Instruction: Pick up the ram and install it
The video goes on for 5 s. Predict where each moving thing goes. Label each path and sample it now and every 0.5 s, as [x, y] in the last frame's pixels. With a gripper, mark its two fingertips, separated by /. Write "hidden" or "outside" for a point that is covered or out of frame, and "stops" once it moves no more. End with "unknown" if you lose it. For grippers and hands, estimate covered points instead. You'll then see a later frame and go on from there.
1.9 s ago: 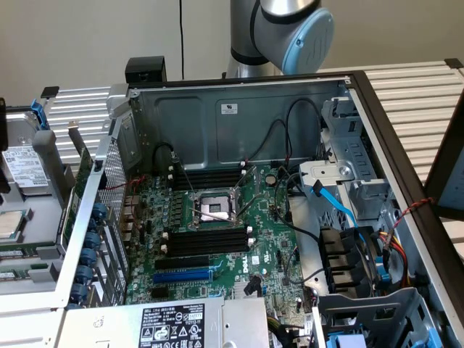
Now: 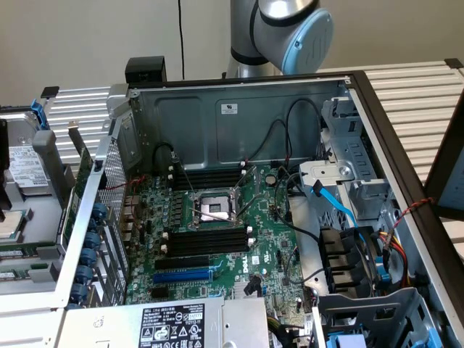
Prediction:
black robot gripper: [3, 221]/[1, 212] [2, 224]/[1, 215] [2, 226]/[1, 218] [2, 229]/[1, 220] [3, 232]/[2, 223] [4, 235]/[4, 226] [5, 238]/[6, 228] [6, 241]/[7, 231] [5, 242]/[7, 232] [4, 244]/[7, 234] [2, 247]/[8, 236]

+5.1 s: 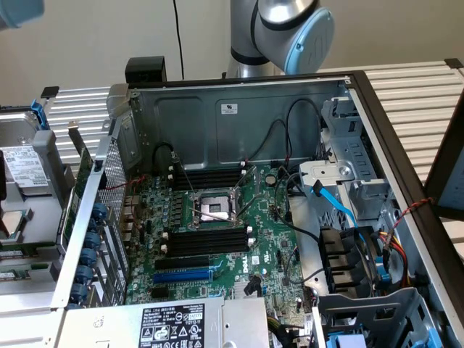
black robot gripper: [1, 248]/[8, 236] [2, 250]/[9, 238] [5, 255]/[10, 243] [6, 258]/[11, 246] [6, 261]/[12, 249] [7, 263]/[12, 251] [7, 264]/[12, 252] [7, 265]/[12, 253] [8, 266]/[13, 255] [8, 268]/[13, 258] [9, 270]/[14, 260]

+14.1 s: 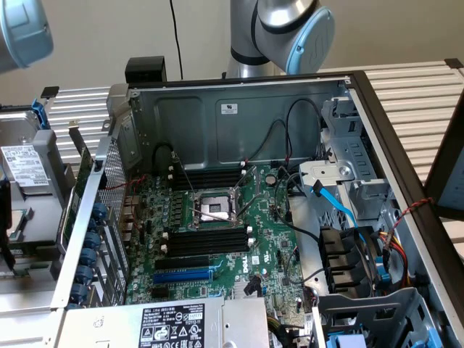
green RAM stick: [10, 273] [10, 272] [10, 271] [10, 270] [9, 269] [9, 267] [8, 265] [8, 264] [8, 263] [7, 261] [6, 258]
black robot gripper: [15, 276]/[17, 272] [14, 275]/[16, 271] [14, 274]/[15, 270] [13, 273]/[14, 269] [12, 271]/[14, 268] [11, 270]/[12, 266] [10, 268]/[11, 265] [9, 267]/[10, 263] [8, 266]/[9, 262] [7, 265]/[9, 261] outside

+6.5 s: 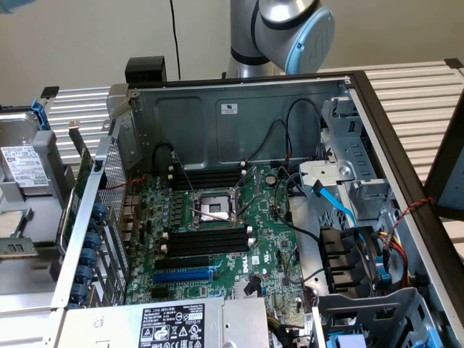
green RAM stick: [4, 248] [4, 246] [3, 243] [2, 241] [2, 239] [2, 237] [2, 236] [1, 235] [1, 234] [1, 231] [1, 228]

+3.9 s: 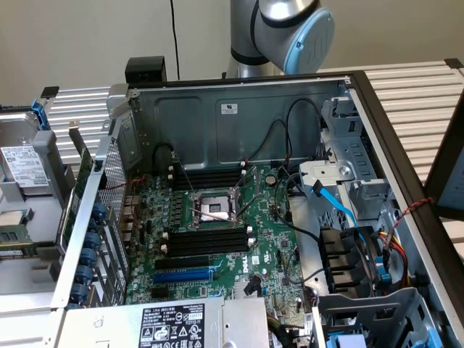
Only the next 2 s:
green RAM stick: [1, 235] [1, 232] [1, 229] [1, 226] [1, 222]

